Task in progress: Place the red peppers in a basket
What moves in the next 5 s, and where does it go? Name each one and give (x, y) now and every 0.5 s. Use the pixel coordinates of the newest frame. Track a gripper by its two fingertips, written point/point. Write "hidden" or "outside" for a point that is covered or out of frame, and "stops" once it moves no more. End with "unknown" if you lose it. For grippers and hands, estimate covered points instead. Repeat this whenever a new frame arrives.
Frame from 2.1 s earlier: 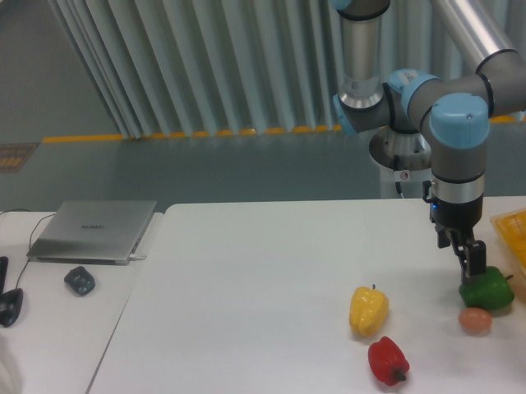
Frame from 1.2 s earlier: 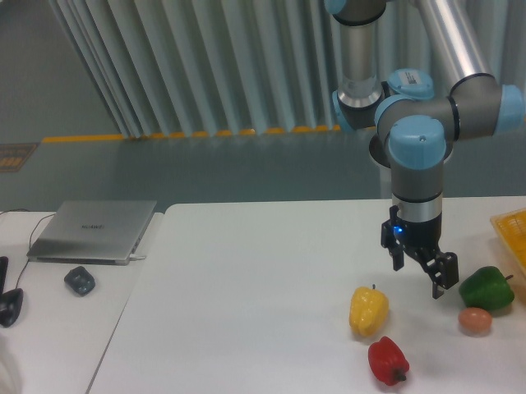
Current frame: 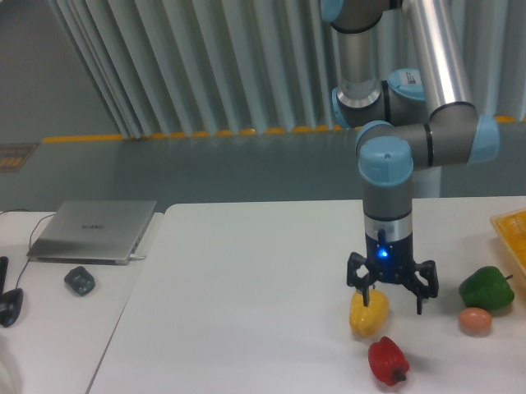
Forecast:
red bell pepper: (388, 360) (388, 360) (388, 360) (388, 360) (388, 360) (390, 361) (390, 361) (401, 364) stops
gripper: (415, 311)/(367, 304) (423, 325)/(374, 328) (409, 343)/(360, 346) (414, 349)/(366, 354) (414, 350)/(367, 356) (405, 356)/(375, 359) (396, 351)/(379, 353) (403, 338)/(374, 339) (438, 334)/(387, 338) (442, 344)/(391, 346) (427, 349)/(377, 347)

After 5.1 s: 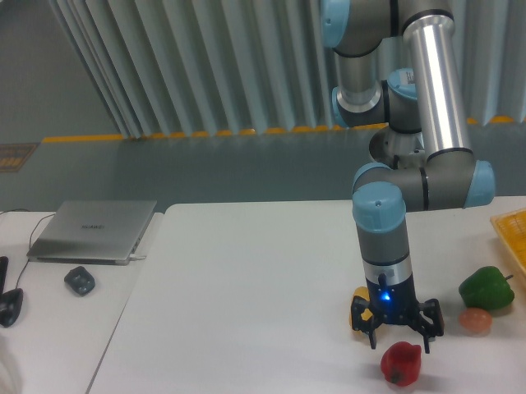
red bell pepper: (401, 364) (401, 364) (401, 364) (401, 364) (402, 363) (404, 362) (425, 334) (475, 302) hidden hidden hidden
gripper: (426, 349)/(376, 346) (426, 355)/(377, 349) (429, 365)/(380, 357) (429, 365)/(380, 357) (425, 368)/(384, 362) (418, 368)/(391, 363) (428, 349)/(400, 344) (480, 308)/(456, 295) outside/(524, 272) outside outside

